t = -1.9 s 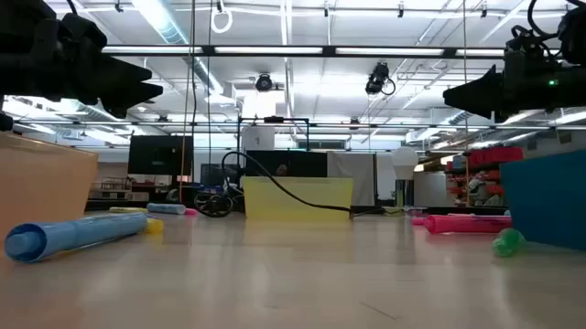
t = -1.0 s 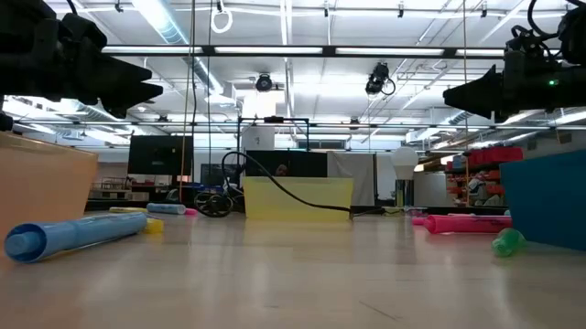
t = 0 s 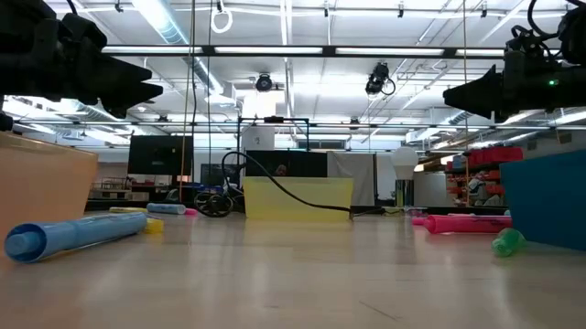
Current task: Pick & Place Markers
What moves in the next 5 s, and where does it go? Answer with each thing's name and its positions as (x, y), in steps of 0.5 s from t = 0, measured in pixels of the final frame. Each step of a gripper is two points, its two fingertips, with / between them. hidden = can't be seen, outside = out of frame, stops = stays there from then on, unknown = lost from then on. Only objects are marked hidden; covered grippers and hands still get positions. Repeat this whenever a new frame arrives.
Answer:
robot's right gripper: (443, 96)/(444, 101) (443, 96)/(444, 101) (443, 96)/(444, 101) (443, 96)/(444, 101) (443, 96)/(444, 101) (443, 95)/(444, 100) (444, 80)/(447, 88) (441, 45)/(445, 53) (441, 14)/(445, 24) outside outside

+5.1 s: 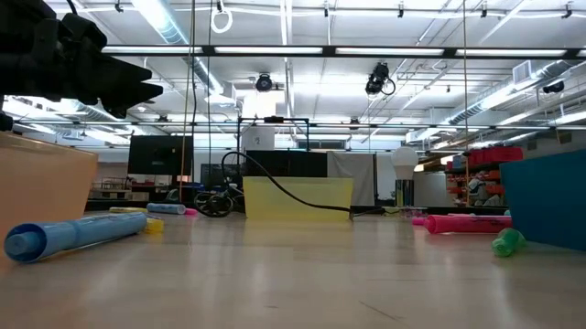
robot's right gripper: outside (447, 20)/(451, 31) (448, 33)/(450, 41) (440, 44)/(441, 52) (439, 44)/(441, 55) (442, 75)/(444, 85) (445, 125)/(447, 131) (458, 168)/(460, 170) (459, 209)/(459, 207) (467, 225)/(466, 221) (466, 226)/(466, 225)

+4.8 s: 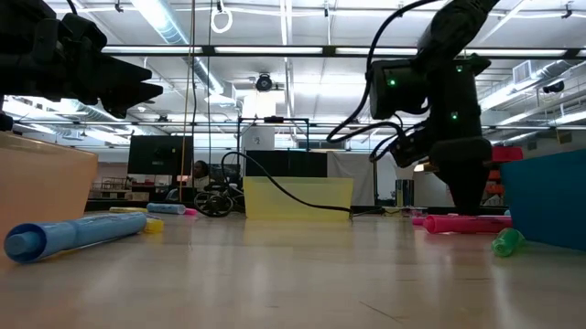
pink marker: (463, 221) (463, 221) (475, 202) (482, 159) (480, 129) (478, 102) (485, 101) (499, 95) (533, 79) hidden hidden
robot's right gripper: (467, 226)/(467, 225) (466, 226)/(466, 226) (477, 201)/(477, 201) (475, 159)/(475, 159) (472, 113)/(472, 114) (472, 103)/(471, 104) (472, 105)/(472, 105) (491, 98)/(491, 99) (546, 74)/(546, 75) outside outside

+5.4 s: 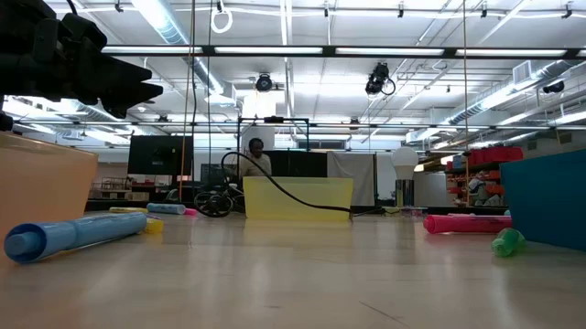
robot's right gripper: outside outside outside outside outside outside outside outside outside (491, 99)/(521, 99) (449, 123)/(473, 122)

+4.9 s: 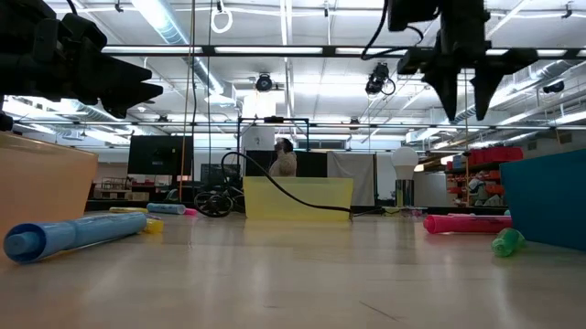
pink marker: (460, 217) (460, 217) (460, 217) (460, 217) (460, 217) (460, 217) (460, 217) (458, 216) (456, 214) (464, 196) (479, 171)
robot's right gripper: (453, 120)/(478, 119) (441, 133)/(463, 133) (441, 142)/(462, 142) (443, 165)/(465, 165) (448, 186)/(471, 185) (451, 212)/(475, 211) (449, 218)/(468, 219) (455, 218)/(459, 218) (456, 212)/(461, 212) (466, 192)/(471, 193) (489, 166)/(494, 166)

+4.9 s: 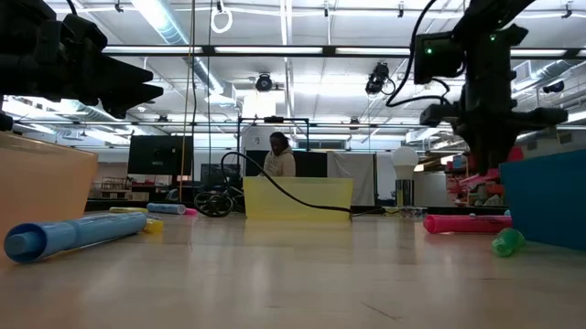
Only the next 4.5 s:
pink marker: (480, 178) (478, 144) (479, 125) (509, 115) (546, 108) hidden hidden hidden hidden hidden
robot's right gripper: (486, 172)/(491, 173) (481, 138)/(486, 139) (484, 114)/(489, 114) (509, 100)/(515, 100) outside outside outside outside outside outside

